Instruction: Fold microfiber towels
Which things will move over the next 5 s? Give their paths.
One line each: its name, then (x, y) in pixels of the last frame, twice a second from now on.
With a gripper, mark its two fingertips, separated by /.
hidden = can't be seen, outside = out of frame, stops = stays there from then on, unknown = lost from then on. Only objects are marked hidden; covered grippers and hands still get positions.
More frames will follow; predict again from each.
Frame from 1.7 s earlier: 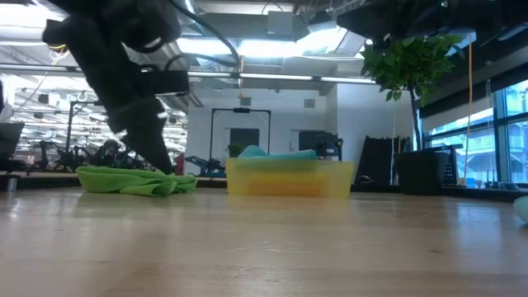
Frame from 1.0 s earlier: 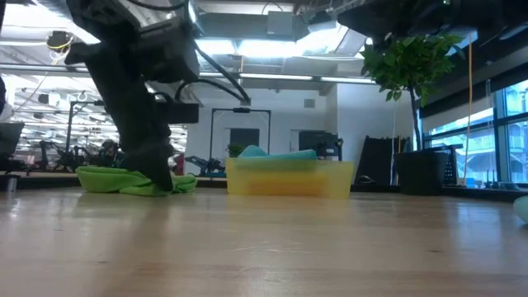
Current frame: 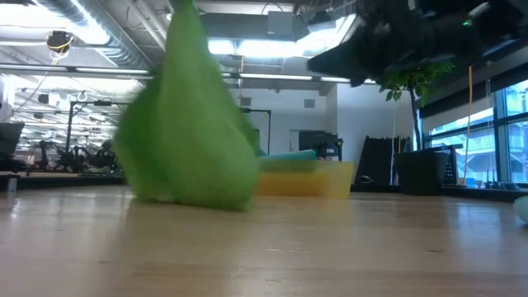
green microfiber towel: (188, 132) (185, 135) (181, 137) (179, 139) (181, 139) (198, 127) (240, 83) (255, 80) (265, 92) (350, 137) (344, 137)
robot's left gripper: outside (195, 13)/(195, 13) (195, 13)/(195, 13) (195, 14)/(195, 14) (195, 14)/(195, 14) (200, 2)/(200, 2) outside outside outside (187, 16)/(180, 15) (263, 57)/(265, 61)
robot's right gripper: (308, 62)/(308, 63) (238, 118)/(248, 123) (218, 153)/(226, 160) (219, 155)/(227, 161) (228, 167)/(229, 168) (260, 101)/(260, 101) (309, 7)/(309, 7) outside stops

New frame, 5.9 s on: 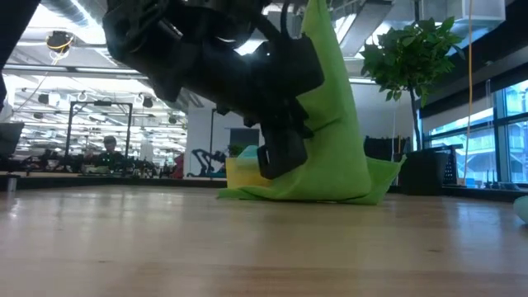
green microfiber towel: (332, 137) (329, 137) (323, 139) (323, 139) (323, 139) (323, 139) (321, 136) (317, 133) (304, 123) (264, 108) (245, 91)
robot's left gripper: (305, 117)/(310, 134) (301, 84)/(308, 99) (275, 86)/(283, 98) (307, 103)/(318, 111) (325, 109)/(341, 127) (321, 110)/(337, 127) (313, 101)/(328, 119) (307, 113)/(311, 119) (261, 78)/(261, 78) (197, 5)/(197, 5) outside
robot's right gripper: outside outside outside outside outside outside outside outside (332, 6)/(332, 6) outside outside

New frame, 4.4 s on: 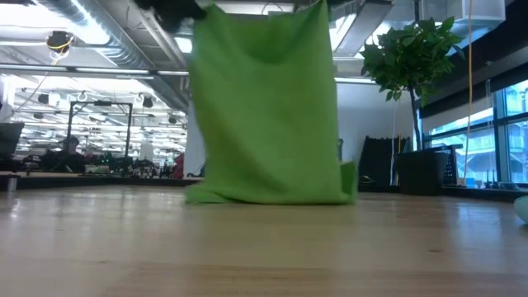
green microfiber towel: (267, 111) (248, 94) (229, 82) (206, 87) (223, 122) (240, 158) (243, 169) (243, 175) (224, 168) (219, 210) (219, 210)
robot's left gripper: (205, 17)/(205, 17) outside outside outside outside (152, 63)/(152, 63) (162, 91)/(162, 91) (132, 86)/(132, 86) (66, 111)/(66, 111) (67, 130)/(48, 132) (87, 111)/(66, 110)
robot's right gripper: (328, 1)/(328, 1) outside outside outside outside (345, 88)/(345, 88) (340, 85)/(340, 85) (339, 88)/(339, 88) (364, 101)/(364, 101) (365, 99)/(357, 119) (325, 127)/(323, 140)

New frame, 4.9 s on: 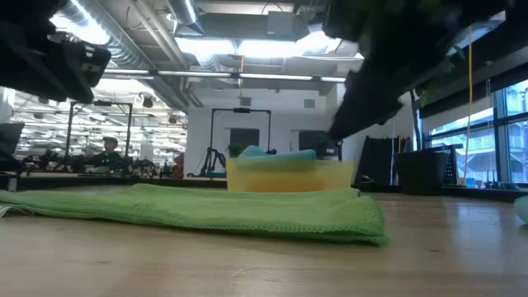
green microfiber towel: (219, 210) (219, 210) (219, 211) (219, 211) (226, 212) (221, 213) (209, 214) (207, 214) (201, 214) (194, 214) (190, 213)
robot's left gripper: (87, 100)/(65, 98) (87, 134)/(68, 132) (65, 188)/(59, 188) (72, 191)/(72, 191) (112, 204)/(112, 204) (143, 193)/(142, 194) (171, 163)/(169, 165) (144, 162)/(143, 162) (161, 211)/(160, 212) (134, 227)/(133, 227) (154, 180)/(154, 180)
robot's right gripper: (340, 116)/(333, 132) (313, 160)/(314, 165) (313, 167)/(315, 170) (324, 198)/(324, 198) (336, 206)/(336, 206) (366, 212)/(366, 213) (319, 153)/(319, 154) (231, 146)/(231, 146) (231, 189)/(231, 189) (245, 197)/(245, 197) (233, 166)/(233, 166)

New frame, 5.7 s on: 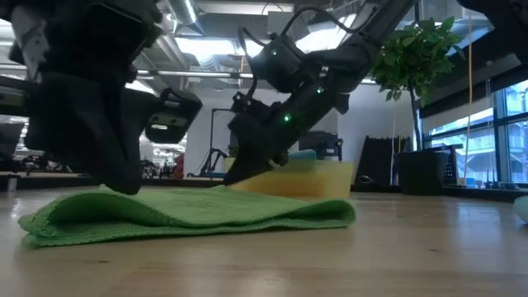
green microfiber towel: (184, 213) (184, 213) (184, 213) (169, 212) (146, 212) (141, 214) (159, 213) stops
robot's left gripper: (130, 188)/(130, 188) (115, 193)/(114, 193) (115, 198)/(115, 198) (106, 227)/(105, 227) (68, 216)/(66, 216) (86, 177)/(67, 176) (74, 145)/(46, 145) (68, 177)/(38, 180) (69, 200)/(39, 208) outside outside
robot's right gripper: (223, 180)/(223, 180) (229, 183)/(230, 183) (224, 182)/(224, 182) (236, 197)/(236, 197) (255, 210)/(255, 210) (281, 202)/(281, 202) (286, 176)/(290, 175) (268, 142)/(273, 143) (240, 95)/(246, 102) (255, 38)/(258, 57) (290, 97)/(291, 108)

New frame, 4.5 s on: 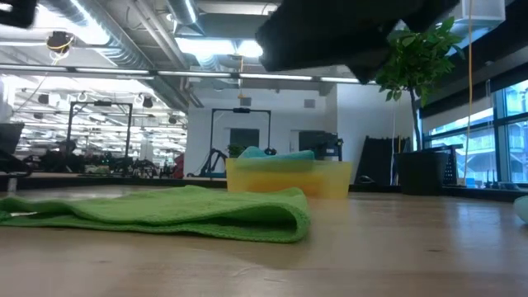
green microfiber towel: (159, 213) (159, 213) (159, 213) (159, 213) (159, 213) (159, 213) (159, 211) (162, 203) (170, 191) (170, 183) (167, 183)
robot's left gripper: outside outside outside outside outside outside outside outside outside (30, 180)/outside (40, 164)/outside
robot's right gripper: (255, 38)/(258, 57) (290, 97)/(291, 108) (313, 85)/(295, 119) (306, 182)/(282, 149) (305, 249)/(279, 204) (281, 239)/(267, 203) (264, 221)/(262, 216) (239, 195)/(239, 195) (220, 141)/(221, 141) (215, 125)/(215, 125) (213, 128)/(213, 129)

